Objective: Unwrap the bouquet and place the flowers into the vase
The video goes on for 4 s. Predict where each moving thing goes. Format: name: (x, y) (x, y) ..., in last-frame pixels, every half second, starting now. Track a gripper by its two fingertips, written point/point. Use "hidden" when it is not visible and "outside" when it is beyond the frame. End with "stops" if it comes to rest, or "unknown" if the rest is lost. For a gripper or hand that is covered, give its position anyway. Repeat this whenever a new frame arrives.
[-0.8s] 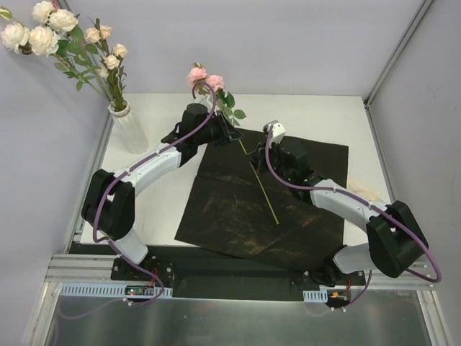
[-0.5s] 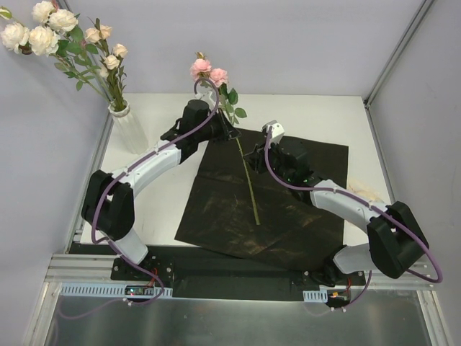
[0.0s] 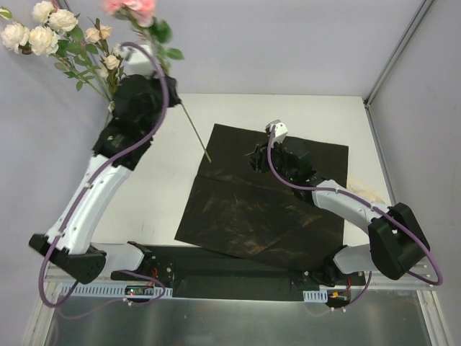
pink rose stem: (158, 58) (78, 38) (81, 34) (85, 34) (92, 42) (104, 60) (109, 71) (113, 81) (114, 84)
robot's left gripper: (173, 79)/(173, 79) (82, 42)/(82, 42) (69, 24)/(69, 24) (74, 30)/(74, 30) (85, 46)/(85, 46) (101, 77)/(106, 74) (103, 106)/(128, 91) (163, 131)/(183, 125) (219, 156)/(235, 159)
robot's right gripper: (246, 156)/(252, 153) (245, 159)/(251, 156) (245, 160)/(252, 157) (245, 160)/(252, 157) (245, 160)/(251, 157) (245, 160)/(252, 157) (245, 160)/(251, 157) (248, 158)/(255, 155) (283, 157)/(296, 156)

